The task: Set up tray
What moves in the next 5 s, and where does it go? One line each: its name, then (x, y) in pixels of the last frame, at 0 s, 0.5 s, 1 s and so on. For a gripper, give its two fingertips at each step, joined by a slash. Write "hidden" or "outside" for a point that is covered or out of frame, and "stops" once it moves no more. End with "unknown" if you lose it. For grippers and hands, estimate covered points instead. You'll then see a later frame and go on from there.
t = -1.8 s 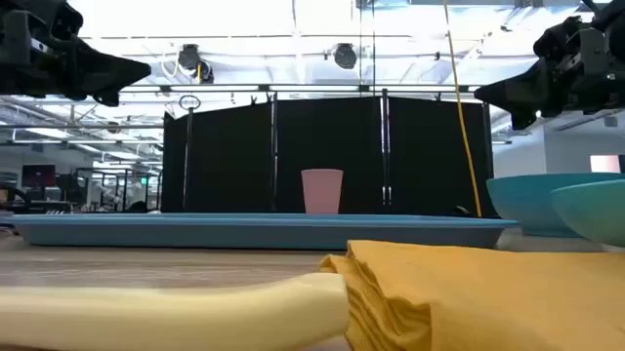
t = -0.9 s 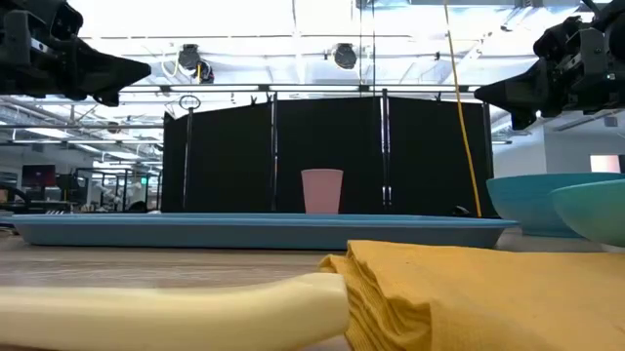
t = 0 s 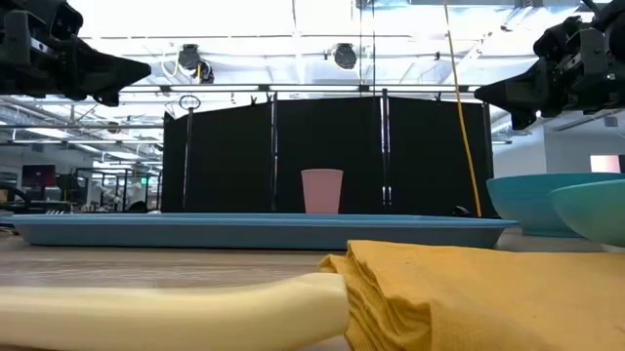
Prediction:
robot's right gripper: (474, 115)/(474, 115) (473, 106)/(473, 106) (472, 87)/(472, 87) (491, 71)/(487, 74) (511, 41)/(491, 58) (509, 32)/(485, 44) outside/(554, 16) outside outside outside outside

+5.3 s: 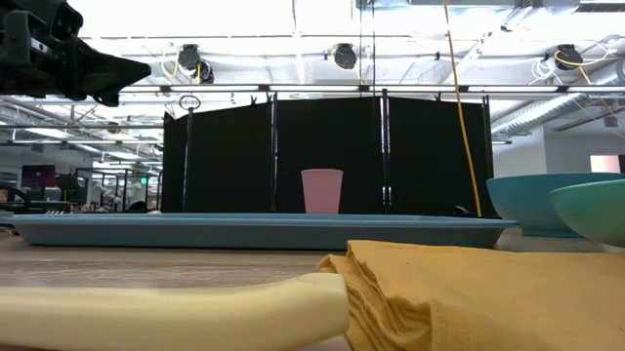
teal plate: (596, 211) (574, 210) (542, 200) (525, 183) (508, 166) (475, 157) (417, 161) (356, 171) (315, 183) (293, 187) (279, 199)
yellow cloth napkin: (484, 297) (475, 299) (459, 300) stops
cream-handled utensil: (176, 316) (173, 317) (158, 322) stops
robot's right gripper: outside outside outside outside outside outside (514, 125)/(514, 125) (418, 136)/(418, 136) (363, 156)/(363, 156) (322, 154)/(322, 154) (302, 200)/(302, 200)

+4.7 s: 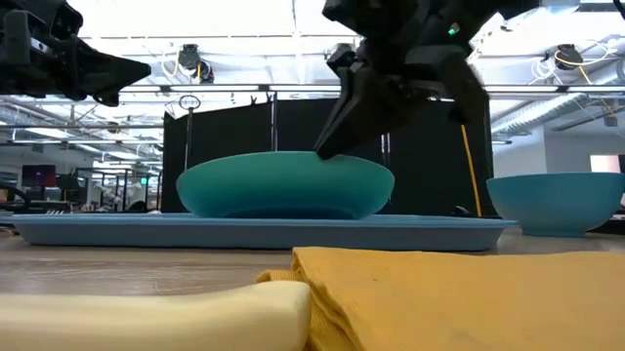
teal plate: (285, 187) (274, 208) (274, 209) stops
robot's right gripper: (311, 163)/(311, 163) (295, 198)/(295, 198) (295, 200)/(295, 200) (289, 196)/(288, 195) (287, 192)/(285, 184) (368, 142)/(362, 135) (444, 133)/(444, 129) (483, 147)/(487, 137) (528, 175)/(535, 165) (543, 198)/(549, 192) (545, 198)/(546, 197)

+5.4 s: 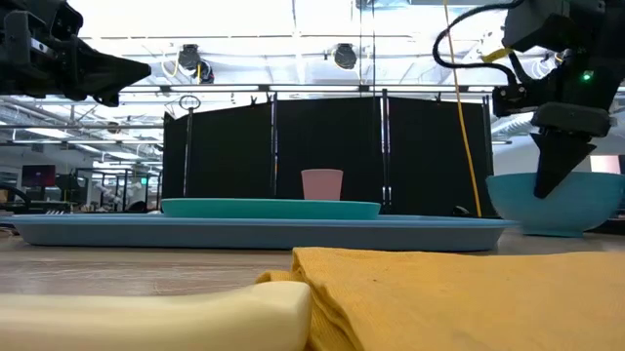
blue bowl: (555, 202) (516, 186) (467, 151) (420, 109) (370, 104) (327, 118) (305, 141) (295, 150) (290, 165) (286, 178) (285, 178)
robot's right gripper: (534, 195)/(534, 195) (502, 181)/(502, 181) (449, 135)/(449, 135) (407, 91)/(407, 91) (362, 89)/(362, 89) (318, 110)/(318, 110) (301, 136)/(301, 136) (303, 145)/(303, 145) (306, 182)/(306, 182) (300, 181)/(300, 181) (299, 180)/(298, 180)

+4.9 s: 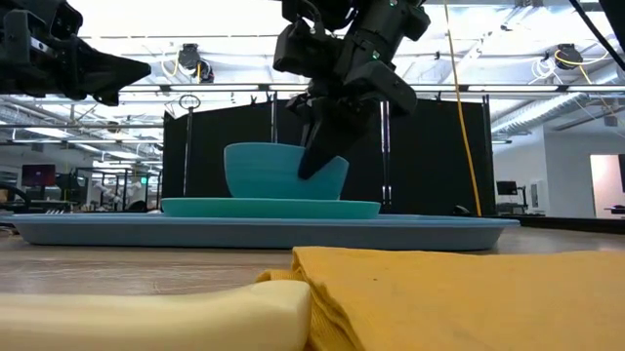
robot's right gripper: (299, 180)/(298, 180) (299, 180)/(298, 180) (297, 178)/(292, 177) (299, 142)/(293, 142) (305, 112)/(302, 110) (316, 131)/(314, 129) (325, 140)/(323, 138) (332, 149)/(330, 147) (333, 163)/(331, 161) (330, 170)/(328, 167) (330, 182)/(329, 178)

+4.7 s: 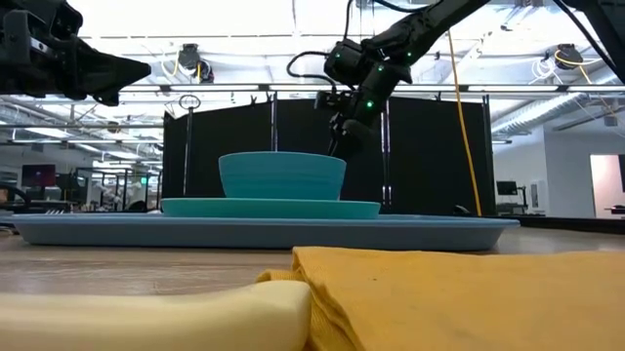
pink cup: hidden hidden (340, 188) (351, 164) (371, 151) (385, 158) (394, 170) (403, 182) (400, 187) (397, 191) (396, 192)
robot's right gripper: (328, 172)/(327, 168) (328, 181)/(327, 178) (339, 181)/(339, 181) (346, 144)/(346, 144) (375, 133)/(375, 133) (385, 139)/(385, 139) (392, 154)/(392, 154) (404, 160)/(404, 160) (400, 164)/(400, 164) (399, 171)/(399, 171) (400, 172)/(398, 172)

